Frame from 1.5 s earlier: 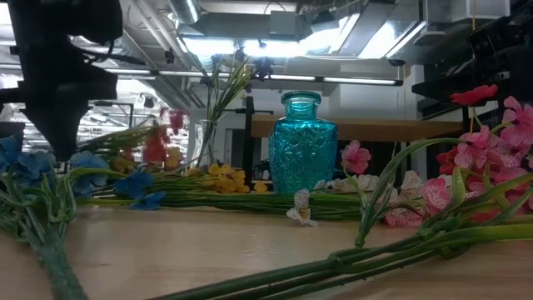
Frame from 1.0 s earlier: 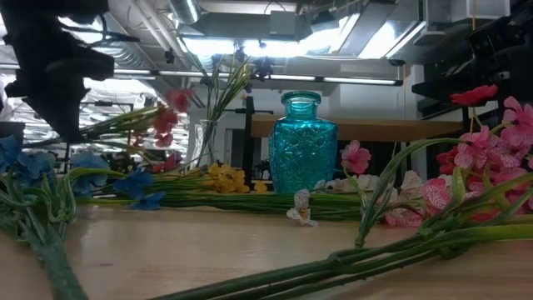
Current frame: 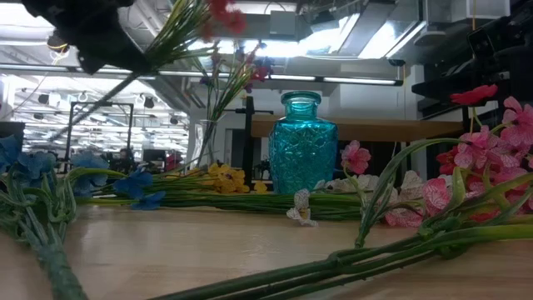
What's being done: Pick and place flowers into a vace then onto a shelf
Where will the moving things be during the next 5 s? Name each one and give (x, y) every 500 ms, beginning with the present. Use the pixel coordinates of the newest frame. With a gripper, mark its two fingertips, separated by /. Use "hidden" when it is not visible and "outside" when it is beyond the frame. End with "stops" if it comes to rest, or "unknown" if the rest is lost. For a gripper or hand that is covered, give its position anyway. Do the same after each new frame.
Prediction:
coral pink flower bunch: (177, 45) (195, 34) (214, 23) (219, 25) (221, 30) (224, 37) (224, 48) (223, 60) (223, 67) (220, 72) (209, 76)
robot's left gripper: (148, 71)/(148, 70) (195, 47)/(195, 47) (213, 52)/(213, 52) (219, 48)/(219, 48) (216, 49)/(216, 49) (219, 59)/(219, 59) (216, 69)/(216, 68) (216, 84)/(216, 84) (218, 99)/(220, 98) (214, 104)/(217, 103) (205, 114)/(209, 113)

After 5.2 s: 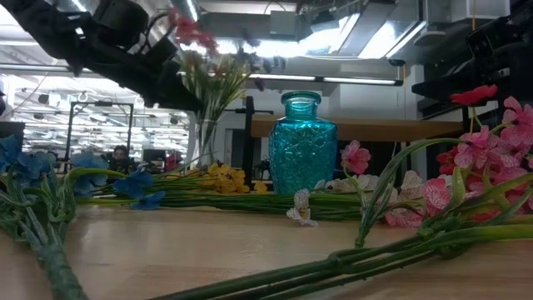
robot's left gripper: (198, 108)/(202, 107) (191, 112)/(194, 110) (186, 105)/(188, 103) (178, 84)/(180, 82) (170, 80)/(170, 77) stops
robot's right gripper: (414, 90)/(414, 90) (414, 90)/(414, 90) (414, 90)/(414, 90) (411, 90)/(411, 90) (411, 85)/(411, 86) (414, 84)/(414, 84) (411, 70)/(411, 70) (402, 46)/(402, 46) (425, 9)/(425, 9) outside (408, 6)/(407, 7)

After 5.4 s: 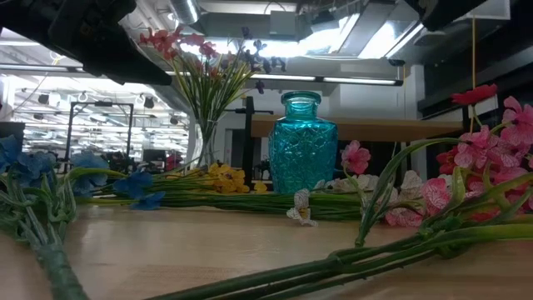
robot's right gripper: (428, 28)/(426, 30) (447, 43)/(442, 46) outside outside outside outside outside outside outside outside outside

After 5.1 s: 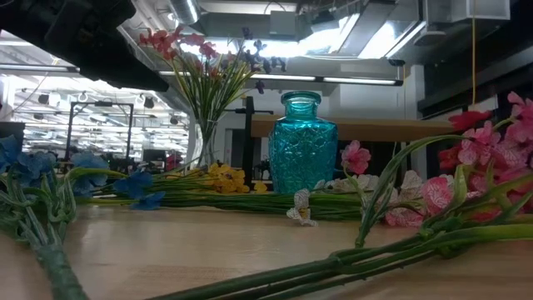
deep red flower bunch: (495, 163) (474, 132) (454, 100) (416, 71) (364, 37) (324, 19) (291, 13) (277, 11) (262, 10) (251, 8) (251, 8)
robot's left gripper: (167, 88)/(167, 87) (167, 87)/(167, 87) (167, 88)/(167, 87) (165, 88)/(165, 88) (177, 94)/(177, 94) (187, 74)/(187, 74) (198, 39)/(197, 36) (200, 19)/(200, 6) (227, 14)/(225, 0) (263, 8)/outside (265, 12)/(265, 4)
robot's right gripper: outside outside (507, 140)/(508, 141) (447, 95)/(447, 96) (373, 59)/(373, 59) (325, 16)/(325, 16) outside outside outside stops

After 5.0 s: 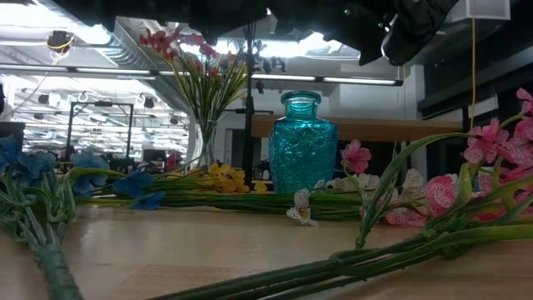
coral pink flower bunch: (197, 83) (197, 83) (197, 83) (196, 85) (196, 86) (197, 88) (195, 89) (195, 90) stops
deep red flower bunch: (251, 8) (248, 8) (220, 8) (198, 15) (203, 21) (208, 24) (209, 27) (209, 28) (209, 28) (212, 36) (216, 50)
robot's left gripper: (265, 12)/(265, 4) (260, 5)/(260, 4) (232, 1)/(232, 0) (205, 25)/(205, 25) (212, 32)/(212, 32) (216, 37)/(217, 37) (217, 39)/(217, 39) (218, 36)/(218, 36) (219, 33)/(219, 33) (219, 40)/(219, 40) (221, 59)/(222, 59)
robot's right gripper: outside outside (247, 5)/(244, 11) (243, 42)/(243, 42) (243, 43)/(243, 43) (243, 44)/(243, 44) (243, 46)/(243, 46) (244, 53)/(244, 53) stops

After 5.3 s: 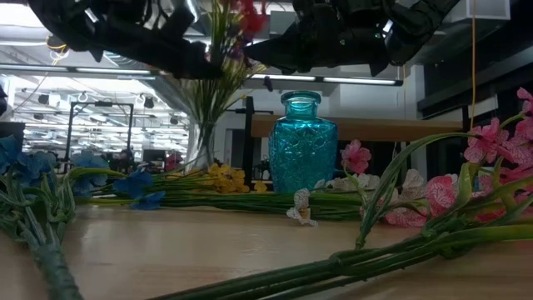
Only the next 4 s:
deep red flower bunch: (219, 58) (216, 64) (214, 70) (211, 74) (208, 75) (205, 74) stops
robot's left gripper: (223, 75)/(223, 75) (222, 91)/(223, 91) (217, 105)/(217, 105) (218, 102)/(220, 102) (212, 105)/(218, 105) (204, 93)/(211, 94) (199, 91)/(204, 92) (201, 97)/(201, 97) (199, 101)/(200, 101)

